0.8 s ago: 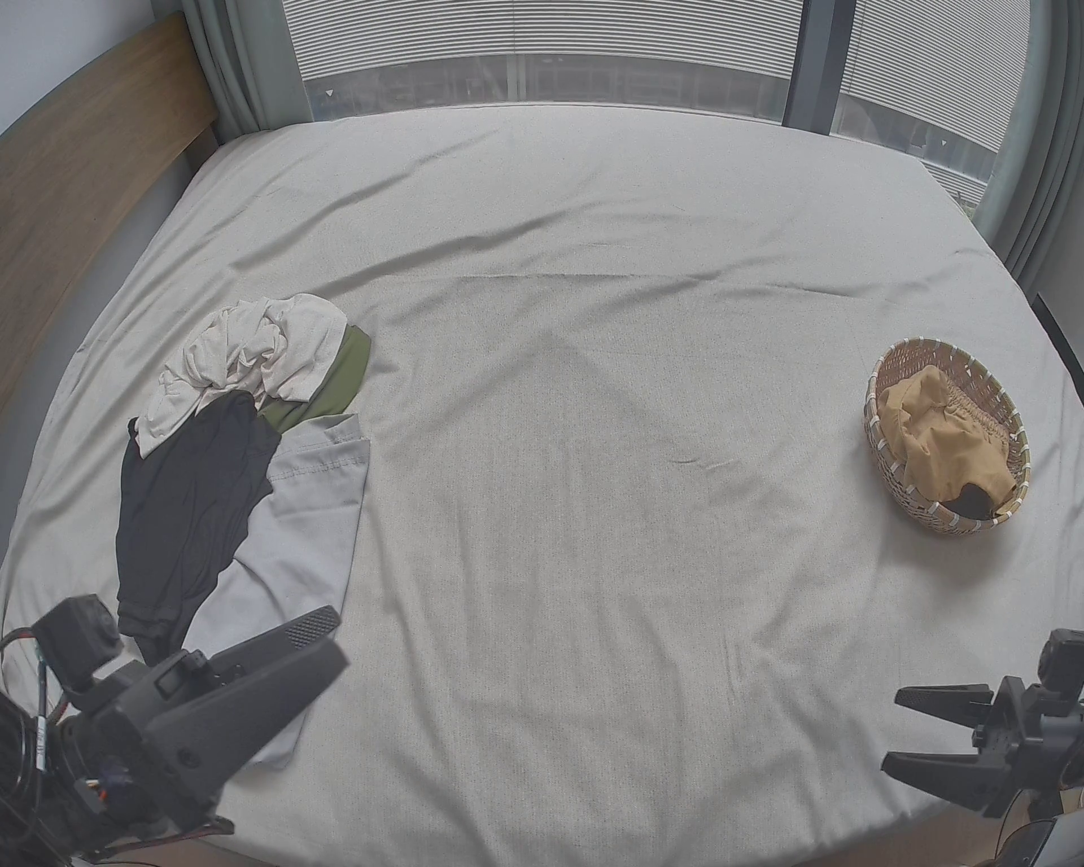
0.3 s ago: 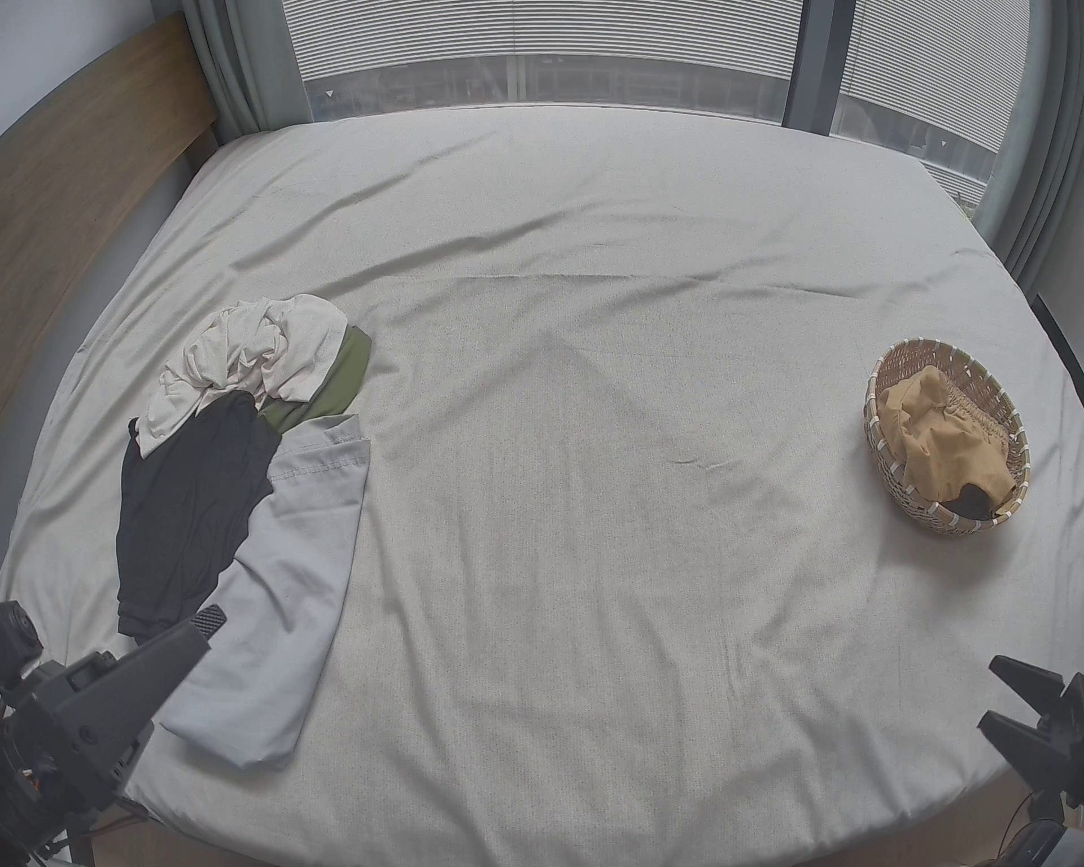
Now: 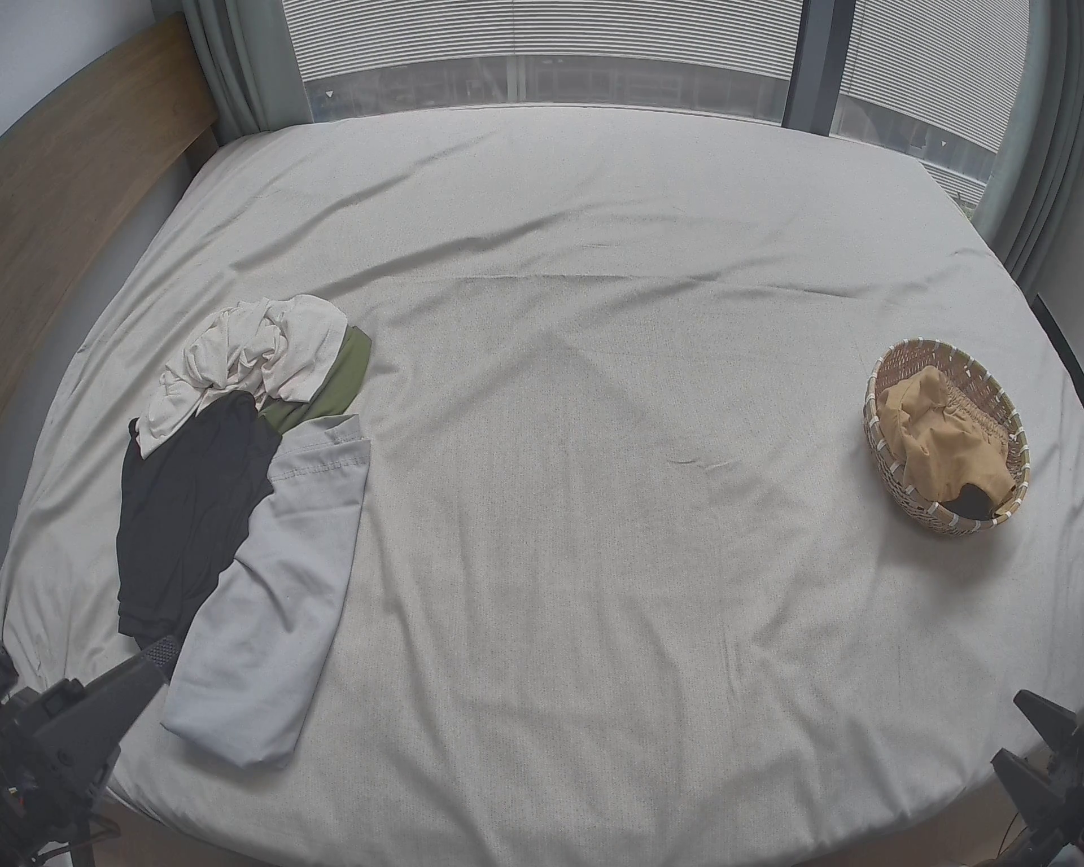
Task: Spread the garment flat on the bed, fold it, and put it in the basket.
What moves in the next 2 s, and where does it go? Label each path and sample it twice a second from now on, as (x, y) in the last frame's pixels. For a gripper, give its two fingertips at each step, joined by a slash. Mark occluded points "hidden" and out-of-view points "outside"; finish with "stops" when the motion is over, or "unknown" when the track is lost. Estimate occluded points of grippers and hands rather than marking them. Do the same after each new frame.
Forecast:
robot's left gripper: (164, 648)/(145, 680) (119, 736)/(166, 809) (40, 720)/(109, 753) (43, 724)/(118, 763) (45, 724)/(120, 765)
robot's right gripper: (1005, 748)/(1026, 691) (1013, 734)/(1058, 685) (1028, 717)/outside (1046, 698)/outside (1025, 720)/(1083, 684)

